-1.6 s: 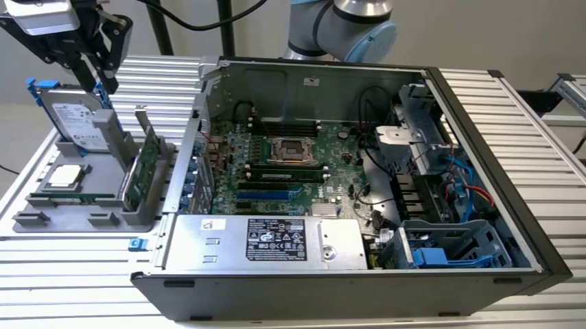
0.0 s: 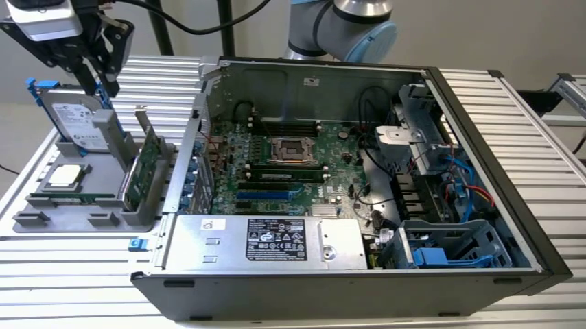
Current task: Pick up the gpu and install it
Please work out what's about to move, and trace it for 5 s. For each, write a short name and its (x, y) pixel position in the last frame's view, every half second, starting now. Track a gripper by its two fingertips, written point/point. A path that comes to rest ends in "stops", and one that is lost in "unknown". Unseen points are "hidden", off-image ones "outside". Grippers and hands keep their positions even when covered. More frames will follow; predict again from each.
gripper: (132, 88)/(65, 83) (133, 89)/(66, 84) (133, 90)/(67, 86) (134, 92)/(68, 87) (134, 93)/(69, 89) (135, 95)/(70, 90) (135, 96)/(70, 92) stops

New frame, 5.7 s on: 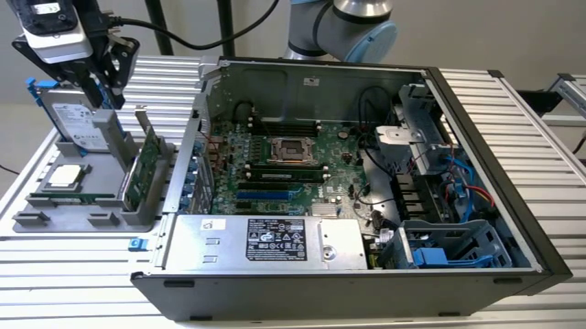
gripper: (137, 100)/(73, 96) (137, 101)/(73, 97) (138, 102)/(74, 98) (138, 104)/(75, 99) (139, 105)/(75, 101) (139, 106)/(76, 102) (140, 107)/(77, 103) (140, 109)/(78, 104) stops

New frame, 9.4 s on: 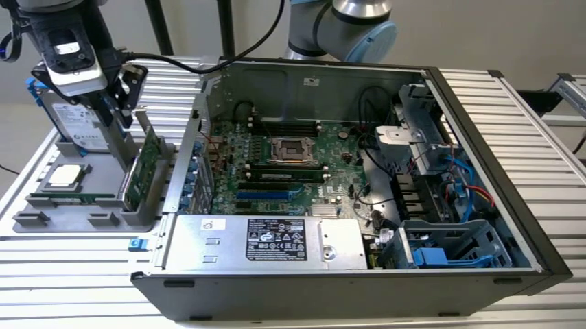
gripper: (144, 120)/(84, 116) (145, 121)/(85, 117) (145, 122)/(86, 119) (145, 123)/(86, 120) (146, 124)/(87, 121) (146, 125)/(87, 122) (147, 126)/(88, 123) (147, 128)/(88, 124) stops

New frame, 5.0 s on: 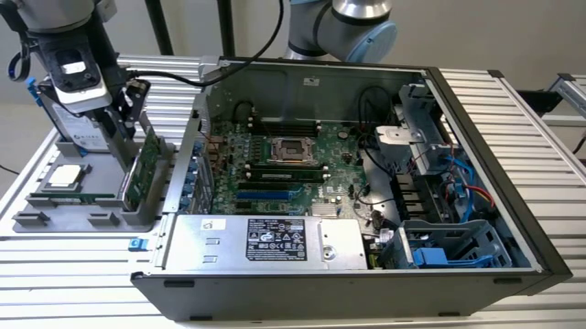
gripper: (147, 132)/(88, 128) (147, 133)/(88, 129) (146, 135)/(88, 131) (146, 136)/(87, 133) (146, 138)/(87, 134) (146, 139)/(87, 135) (146, 140)/(87, 136) (146, 141)/(87, 138) stops

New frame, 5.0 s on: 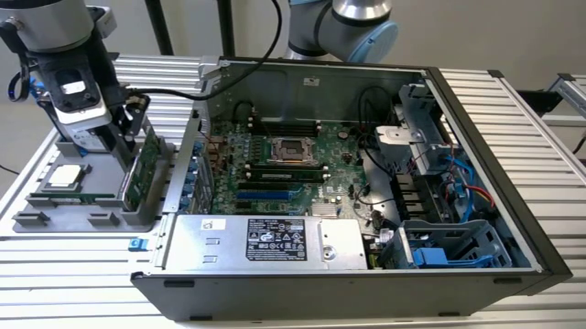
gripper: (146, 145)/(88, 141) (147, 146)/(88, 142) (147, 146)/(88, 143) (147, 147)/(89, 143) (147, 148)/(89, 144) (148, 149)/(90, 146) (149, 151)/(91, 148) (149, 153)/(92, 149) (150, 154)/(93, 151) stops

